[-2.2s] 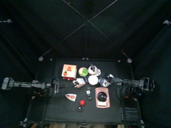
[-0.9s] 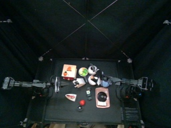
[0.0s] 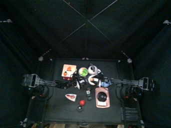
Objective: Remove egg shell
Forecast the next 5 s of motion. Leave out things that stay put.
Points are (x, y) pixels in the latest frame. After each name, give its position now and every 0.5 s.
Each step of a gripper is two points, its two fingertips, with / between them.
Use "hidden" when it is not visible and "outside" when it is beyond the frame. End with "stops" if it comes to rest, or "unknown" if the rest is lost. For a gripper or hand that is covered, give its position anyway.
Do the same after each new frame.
brown egg: (92, 79) (93, 79) (93, 80) (92, 81) (92, 81) (92, 81) (92, 81) (92, 82) (92, 82) (92, 83) (92, 81)
left gripper: (85, 80)/(87, 84) (90, 79)/(91, 84) (91, 79)/(92, 83) (91, 80)/(92, 83) (92, 80)/(92, 83) (92, 81)/(92, 83) (91, 81)/(92, 82) stops
right gripper: (92, 77)/(91, 81) (93, 77)/(92, 81) (93, 78)/(92, 82) (93, 79)/(92, 83) (93, 79)/(92, 83) (93, 79)/(92, 84) (93, 79)/(92, 84) (93, 80)/(92, 84) (93, 80)/(92, 84) (93, 80)/(92, 85) (94, 79)/(93, 85)

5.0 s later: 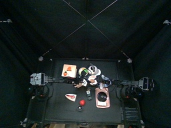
left gripper: (91, 81)/(91, 83) (88, 81)/(88, 82) (84, 82)/(85, 83) (83, 82)/(83, 83) (83, 82)/(83, 83) (83, 81)/(83, 82) (83, 81)/(83, 82) (82, 81)/(83, 82) (82, 81)/(83, 82) (82, 81)/(83, 82) (84, 80)/(84, 83)
right gripper: (94, 79)/(93, 85) (94, 77)/(93, 84) (92, 77)/(92, 83) (90, 77)/(92, 83) (90, 77)/(92, 82) (90, 77)/(92, 82) (90, 77)/(92, 82) (91, 77)/(92, 81) (91, 77)/(92, 81) stops

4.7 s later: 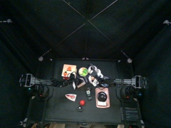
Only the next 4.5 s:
left gripper: (82, 81)/(83, 82) (85, 80)/(85, 83) (87, 79)/(88, 84) (89, 79)/(90, 83) (89, 79)/(90, 83) (89, 79)/(90, 82) (90, 79)/(90, 82) (90, 79)/(91, 81) (90, 79)/(90, 81) (90, 79)/(90, 80)

